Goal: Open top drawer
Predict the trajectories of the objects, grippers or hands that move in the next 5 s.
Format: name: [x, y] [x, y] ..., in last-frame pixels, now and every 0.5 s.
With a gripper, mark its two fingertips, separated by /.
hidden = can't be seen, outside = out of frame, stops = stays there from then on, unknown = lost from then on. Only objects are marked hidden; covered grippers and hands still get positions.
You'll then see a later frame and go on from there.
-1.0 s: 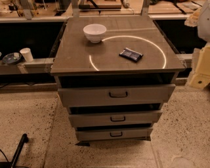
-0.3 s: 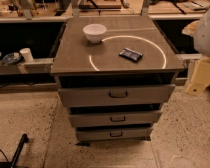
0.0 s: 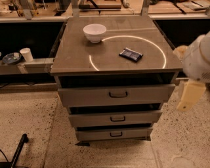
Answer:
gray drawer with black handle: [116, 90] [116, 90] [116, 90] [116, 90] [116, 90] [116, 90] [116, 90] [116, 91] [116, 94] [117, 98] [117, 103]
robot gripper: [174, 52]/[180, 110] [164, 69]/[170, 121] [161, 71]/[167, 121] [154, 77]/[161, 122] [148, 80]/[155, 121] [143, 81]/[149, 118] [141, 82]/[145, 113] [141, 84]/[143, 108] [141, 89]/[144, 107] [142, 95]/[147, 112] [146, 105]/[153, 126]

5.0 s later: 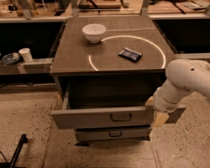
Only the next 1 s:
gray drawer with black handle: [117, 103] [118, 109] [118, 110]
robot gripper: [146, 105]/[153, 126] [154, 113]/[166, 140] [160, 110]/[180, 153]

